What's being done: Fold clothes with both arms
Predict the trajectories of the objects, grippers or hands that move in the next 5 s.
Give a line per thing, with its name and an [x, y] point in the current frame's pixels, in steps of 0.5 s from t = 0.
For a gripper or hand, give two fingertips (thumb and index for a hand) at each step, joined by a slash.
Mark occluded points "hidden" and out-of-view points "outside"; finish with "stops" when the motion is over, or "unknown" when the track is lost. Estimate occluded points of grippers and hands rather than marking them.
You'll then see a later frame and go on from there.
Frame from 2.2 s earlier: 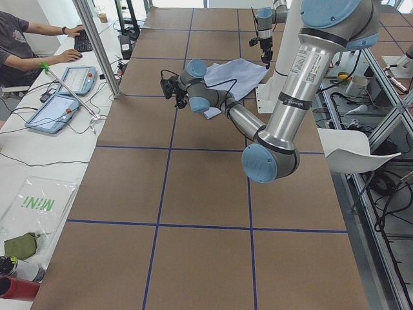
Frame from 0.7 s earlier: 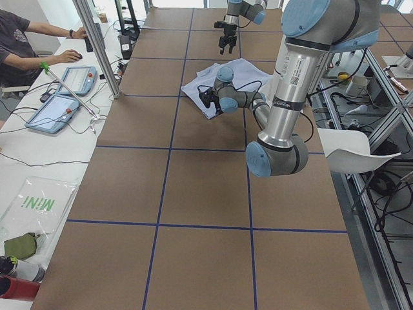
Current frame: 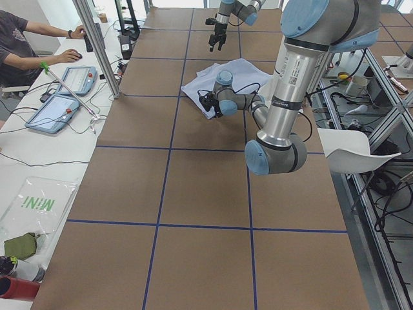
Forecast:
light blue shirt: [226, 86] [222, 87] [219, 87] [211, 91] [203, 94] stops
robot's left gripper: [215, 117]/[210, 109] [211, 116]/[209, 114] [195, 113]/[195, 113] [162, 107]/[161, 107] [157, 105]/[154, 98] [169, 109]/[166, 99] [170, 110]/[167, 100] stops
robot's right gripper: [211, 52]/[219, 51] [211, 52]/[219, 51] [211, 53]/[218, 51] [210, 54]/[217, 53] [212, 58]/[220, 56] [225, 70]/[232, 68] [233, 76]/[241, 74] [237, 78]/[245, 77] [234, 78]/[242, 78] [233, 79]/[240, 79] [236, 80]/[237, 80]

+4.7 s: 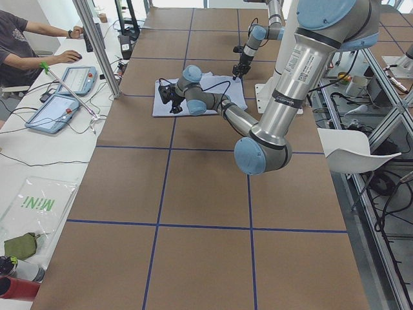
robot's left gripper: [171, 112]/[167, 102] [171, 111]/[168, 101] [194, 109]/[189, 100] [229, 108]/[222, 100] [244, 112]/[238, 105] [247, 112]/[242, 107] [250, 112]/[245, 107] [248, 112]/[245, 109] [245, 109]/[245, 109] [245, 97]/[245, 97] [234, 88]/[234, 88]
robot's right gripper: [233, 80]/[239, 79] [236, 80]/[236, 80] [237, 79]/[237, 79] [238, 79]/[239, 79] [239, 79]/[239, 79] [239, 79]/[239, 79] [239, 79]/[239, 79] [239, 79]/[239, 79] [239, 79]/[239, 79] [240, 74]/[240, 74] [232, 61]/[232, 61]

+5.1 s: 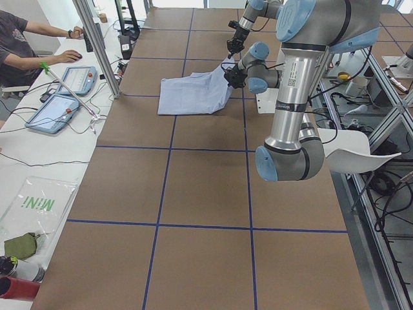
light blue shirt: [197, 92] [192, 93] [187, 94] [181, 94] [176, 94] [172, 94] stops
hand on the left: [75, 54]/[82, 56] [75, 54]/[82, 56] [75, 54]/[82, 56] [75, 54]/[82, 56] [75, 54]/[82, 56] [74, 54]/[82, 56] [73, 54]/[80, 56] [72, 54]/[79, 55] [69, 55]/[76, 55] [67, 55]/[73, 55] [65, 55]/[71, 55]
hand on the right: [82, 34]/[85, 31] [82, 34]/[85, 31] [82, 34]/[85, 31] [82, 34]/[85, 31] [82, 34]/[85, 31] [75, 30]/[78, 26] [55, 16]/[59, 12] [41, 6]/[45, 2] outside outside outside
robot's left gripper: [230, 86]/[230, 86] [206, 81]/[206, 81] [189, 85]/[189, 85] [174, 92]/[174, 92] [167, 98]/[167, 98] [159, 98]/[159, 98] [149, 105]/[146, 99] [144, 108]/[140, 99] [157, 118]/[157, 108] [162, 136]/[165, 127] [163, 171]/[169, 161]
robot's right gripper: [229, 59]/[230, 59] [212, 59]/[212, 59] [195, 61]/[196, 61] [182, 68]/[182, 68] [172, 73]/[172, 72] [164, 72]/[165, 72] [154, 74]/[159, 73] [148, 66]/[159, 64] [160, 52]/[169, 49] [176, 32]/[182, 28] [196, 22]/[196, 19]

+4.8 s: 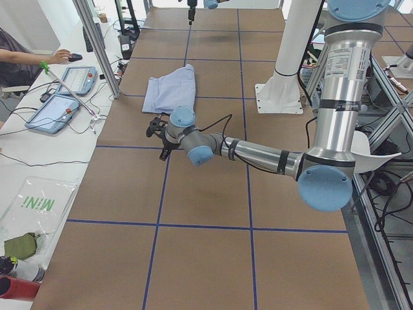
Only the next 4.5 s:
hand on the right: outside outside outside outside [18, 16]/[21, 12] [28, 29]/[32, 26] [39, 43]/[43, 41] [50, 57]/[55, 55] [69, 40]/[73, 37] [82, 28]/[86, 24]
robot's left gripper: [163, 158]/[168, 149] [159, 186]/[169, 172] [157, 199]/[167, 180] [160, 204]/[170, 183] stops
robot's right gripper: [191, 25]/[193, 22] [199, 16]/[199, 11] [202, 12]/[201, 8] [202, 10]/[202, 5] [202, 9]/[202, 5] [203, 10]/[203, 5] [205, 11]/[205, 6] [206, 12]/[207, 7] [209, 13]/[209, 9] [205, 7]/[205, 1]

